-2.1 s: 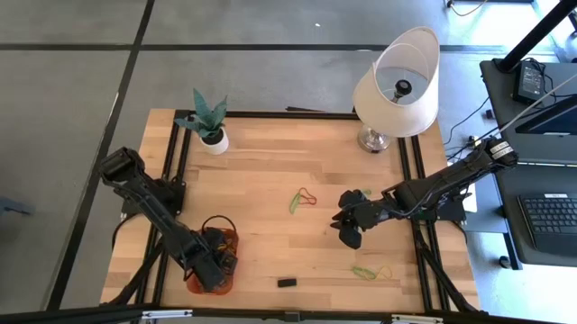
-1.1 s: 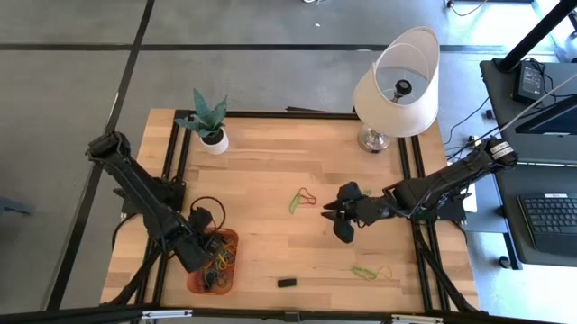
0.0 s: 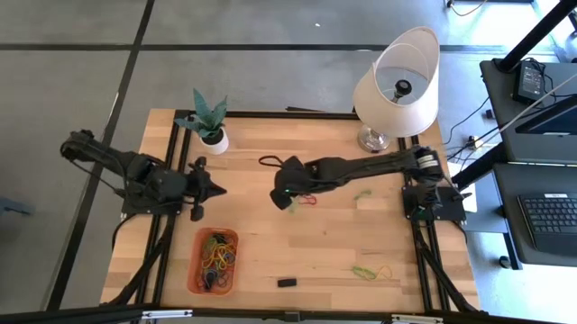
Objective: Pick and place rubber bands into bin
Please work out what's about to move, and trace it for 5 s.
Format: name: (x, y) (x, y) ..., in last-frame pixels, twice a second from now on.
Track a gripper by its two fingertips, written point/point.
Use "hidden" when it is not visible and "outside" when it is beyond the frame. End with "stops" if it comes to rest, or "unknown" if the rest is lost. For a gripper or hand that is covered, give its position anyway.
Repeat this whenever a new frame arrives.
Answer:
green rubber band: (294, 203) (294, 203) (294, 203) (294, 203) hidden (252, 186) (244, 185) (242, 185) (244, 188) (244, 194) hidden
robot's left gripper: (227, 192)/(227, 192) (228, 194)/(228, 194) (228, 194)/(228, 194) (228, 194)/(228, 194) (229, 188)/(229, 189) (240, 180)/(240, 193) (246, 179)/(248, 194) (247, 186)/(248, 188) (247, 189)/(247, 189) (245, 195)/(245, 195) (244, 209)/(244, 209)
robot's right gripper: (289, 185)/(290, 185) (290, 194)/(295, 191) (295, 200)/(302, 197) (299, 200)/(299, 200) (299, 196)/(299, 196) (262, 189)/(262, 189) (244, 182)/(244, 182) (243, 181)/(243, 181) (247, 184)/(248, 182) (275, 197)/(277, 193) (321, 218)/(322, 217)

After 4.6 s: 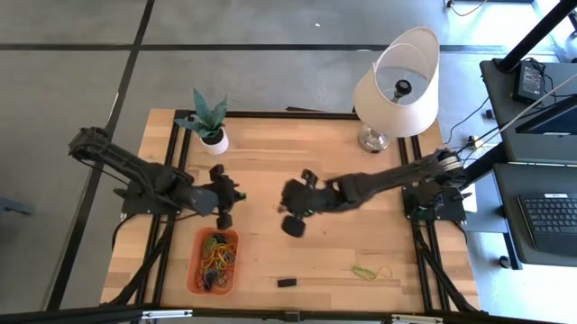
green rubber band: (243, 195) hidden hidden hidden hidden (204, 257) stops
robot's left gripper: (246, 197)/(246, 197) (240, 214)/(240, 214) (223, 252)/(223, 252) (208, 265)/(210, 266) (205, 259)/(211, 263) (227, 238)/(228, 241) (243, 235)/(243, 235) (247, 235)/(247, 235) (254, 226)/(254, 226) (262, 213)/(262, 214) (275, 203)/(278, 217)
robot's right gripper: (280, 203)/(281, 200) (330, 219)/(330, 218) (336, 220)/(336, 218) (336, 220)/(336, 218) (336, 220)/(336, 219) (358, 243)/(358, 243) (384, 271)/(386, 268) (389, 273)/(394, 266) (393, 266)/(393, 266) (379, 249)/(379, 249) (328, 230)/(328, 230)

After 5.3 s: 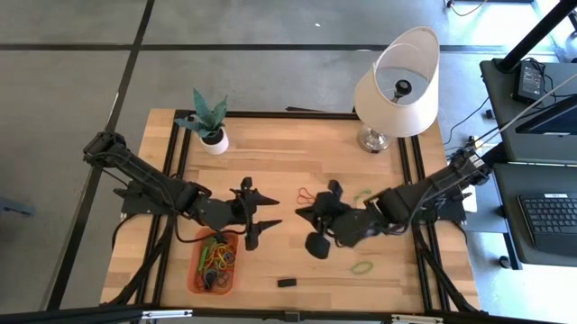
yellow rubber band: (294, 214) (288, 209) (283, 204) (283, 204) (284, 205) (284, 205) (284, 205) (283, 206) (282, 207) (281, 209) hidden
robot's left gripper: (280, 203)/(282, 220) (283, 200)/(286, 215) (284, 203)/(286, 210) (285, 209)/(285, 209) (284, 213)/(284, 213) (281, 212)/(281, 213) (282, 205)/(282, 212) (283, 203)/(284, 214) (286, 208)/(286, 209) (282, 209)/(282, 210) (259, 221)/(259, 221)
robot's right gripper: (297, 214)/(297, 214) (287, 203)/(287, 203) (287, 203)/(287, 203) (287, 203)/(287, 203) (287, 204)/(287, 203) (287, 205)/(287, 205) (287, 205)/(287, 205) (287, 207)/(287, 207) (287, 207)/(287, 207) (290, 210)/(291, 205) (314, 215)/(317, 208)

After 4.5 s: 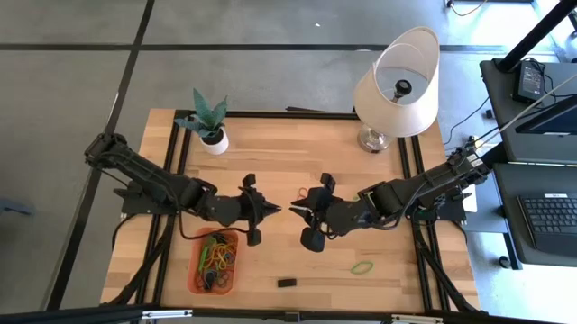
yellow rubber band: (281, 209) hidden hidden hidden hidden hidden (221, 274) stops
robot's left gripper: (282, 209)/(282, 210) (259, 221)/(259, 221) (234, 249)/(234, 250) (206, 272)/(206, 272) (211, 264)/(212, 265) (213, 258)/(218, 263) (228, 246)/(228, 247) (243, 206)/(243, 207) (234, 184)/(234, 185) (235, 176)/(235, 176) (236, 177)/(236, 177)
robot's right gripper: (290, 210)/(291, 205) (314, 215)/(317, 208) (337, 222)/(339, 217) (339, 229)/(340, 226) (339, 229)/(340, 226) (339, 230)/(340, 227) (334, 224)/(335, 221) (317, 210)/(318, 210) (332, 193)/(333, 193) (306, 192)/(312, 189) (307, 200)/(314, 195)

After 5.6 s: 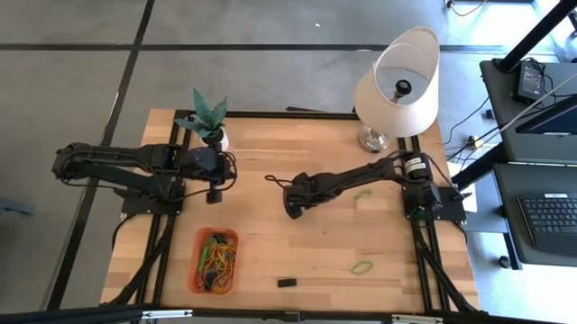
robot's left gripper: (237, 176)/(237, 177) (220, 182)/(220, 182) (216, 177)/(216, 178) (212, 179)/(212, 179) (211, 180)/(211, 181) (211, 182)/(211, 182) (210, 183)/(210, 184) (215, 185)/(215, 186) (247, 200)/(247, 200) (274, 236)/(274, 236) (280, 237)/(280, 237)
robot's right gripper: (306, 204)/(307, 204) (273, 210)/(273, 210) (234, 221)/(234, 221) (205, 241)/(205, 241) (219, 246)/(220, 243) (226, 242)/(230, 237) (251, 238)/(251, 237) (275, 236)/(275, 236) (321, 226)/(321, 226) (346, 217)/(347, 216) (352, 219)/(352, 219)

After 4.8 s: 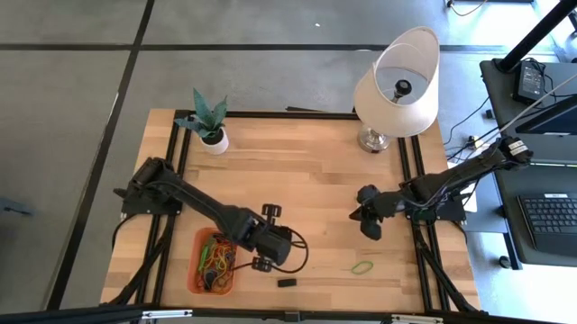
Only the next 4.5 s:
robot's left gripper: (279, 238)/(279, 238) (283, 238)/(283, 240) (300, 253)/(299, 264) (296, 275)/(297, 285) (285, 284)/(285, 285) (256, 249)/(256, 249) (222, 262)/(222, 262) (218, 254)/(219, 258) (211, 246)/(211, 254) (231, 232)/(231, 236)
robot's right gripper: (350, 219)/(350, 218) (353, 222)/(353, 222) (361, 224)/(361, 224) (365, 226)/(365, 226) (364, 226)/(364, 225) (357, 227)/(357, 226) (348, 215)/(348, 215) (345, 209)/(346, 209) (345, 209)/(346, 209) (348, 201)/(348, 201)

